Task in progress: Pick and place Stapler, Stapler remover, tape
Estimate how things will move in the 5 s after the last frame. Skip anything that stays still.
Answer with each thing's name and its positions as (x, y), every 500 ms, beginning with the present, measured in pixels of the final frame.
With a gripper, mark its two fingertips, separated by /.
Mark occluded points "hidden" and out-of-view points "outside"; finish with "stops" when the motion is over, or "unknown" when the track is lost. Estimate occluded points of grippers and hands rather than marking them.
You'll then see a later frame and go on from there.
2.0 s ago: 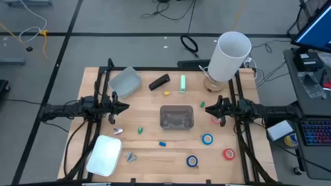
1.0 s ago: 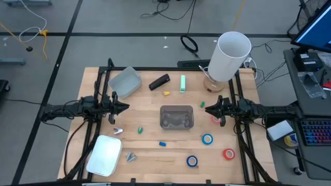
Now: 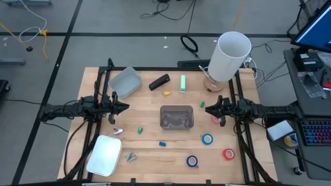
robot's left gripper: (130, 106)/(130, 107) (130, 106)/(130, 107) (127, 101)/(127, 102) (120, 94)/(120, 95) (140, 91)/(140, 92) (162, 83)/(163, 84) (163, 76)/(163, 76) (163, 69)/(164, 70) (163, 68)/(164, 68) (164, 68)/(166, 71) (160, 70)/(163, 75)
robot's right gripper: (204, 112)/(204, 111) (206, 103)/(206, 101) (209, 98)/(209, 97) stops

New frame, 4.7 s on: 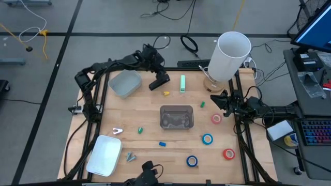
robot's left gripper: (164, 67)/(166, 72) (157, 73)/(160, 78) (156, 72)/(159, 77) (157, 74)/(161, 79) (156, 76)/(160, 81) (156, 78)/(159, 83) (155, 82)/(159, 87) (156, 83)/(159, 88) (155, 82)/(158, 88) (153, 85)/(155, 89) (152, 86)/(154, 89)

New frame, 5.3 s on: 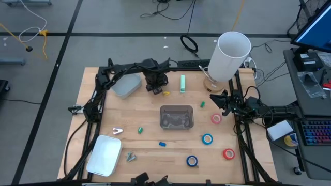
black stapler: (157, 84) (159, 84) (164, 95) (153, 110) (141, 125) (129, 140) (119, 149) (110, 157) (107, 155) stops
robot's left gripper: (151, 85)/(153, 89) (153, 86)/(155, 89) (158, 97)/(160, 101) (158, 115)/(160, 119) (142, 132)/(145, 136) (121, 145)/(125, 148) (103, 160)/(108, 161) (103, 162)/(108, 163) (99, 159)/(103, 160) stops
robot's right gripper: (208, 99)/(208, 98) (209, 98)/(209, 97) (213, 96)/(212, 95) (202, 107)/(201, 105) (196, 113)/(196, 111) stops

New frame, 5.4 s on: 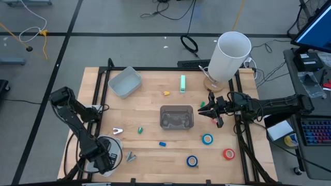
robot's left gripper: (97, 161)/(102, 162) (96, 161)/(104, 163) (98, 161)/(105, 163) (111, 152)/(117, 152) (131, 121)/(135, 122) (133, 98)/(135, 99) (125, 85)/(125, 85) (123, 87)/(124, 87) stops
robot's right gripper: (198, 113)/(198, 111) (198, 113)/(198, 111) (198, 113)/(198, 111) (198, 113)/(198, 111) (198, 106)/(198, 104) (196, 98)/(197, 96) (181, 89)/(182, 87) (166, 81)/(168, 80) (170, 84)/(172, 83) (173, 84)/(174, 83) (173, 83)/(175, 82)

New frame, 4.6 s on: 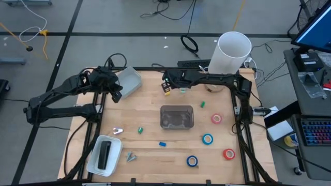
robot's left gripper: (123, 87)/(123, 88) (123, 87)/(123, 88) (123, 87)/(123, 88) (122, 88)/(123, 88) (122, 88)/(123, 88) (122, 88)/(123, 88) (116, 86)/(117, 87) (111, 85)/(112, 85) (119, 87)/(120, 88) stops
robot's right gripper: (173, 83)/(175, 82) (172, 83)/(176, 82) (173, 86)/(179, 85) (173, 84)/(178, 82) (172, 83)/(177, 82) (172, 83)/(180, 80) (176, 85)/(186, 81) (177, 83)/(188, 81) (178, 83)/(189, 81) (180, 81)/(191, 80) (178, 85)/(188, 85)

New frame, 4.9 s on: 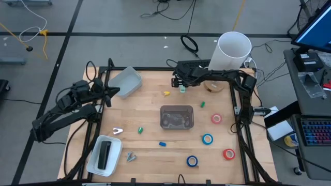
mint green stapler: (183, 84) (183, 84) (183, 84) (183, 84) (183, 84) (183, 84) (183, 84) (180, 85) (173, 81) (166, 83) (162, 87)
robot's left gripper: (120, 88)/(121, 89) (120, 88)/(121, 89) (120, 88)/(121, 89) (120, 88)/(121, 89) (120, 88)/(121, 89) (120, 88)/(121, 89) (120, 88)/(121, 89) (121, 88)/(121, 89) (121, 89)/(121, 90) (124, 85)/(124, 87) (136, 87)/(137, 92)
robot's right gripper: (177, 84)/(188, 84) (178, 84)/(188, 85) (177, 84)/(188, 84) (178, 84)/(187, 84) (179, 83)/(187, 83) (180, 83)/(186, 84) (181, 84)/(185, 84) (178, 85)/(181, 85) (172, 81)/(175, 80) (165, 84)/(168, 82) (162, 91)/(164, 88)

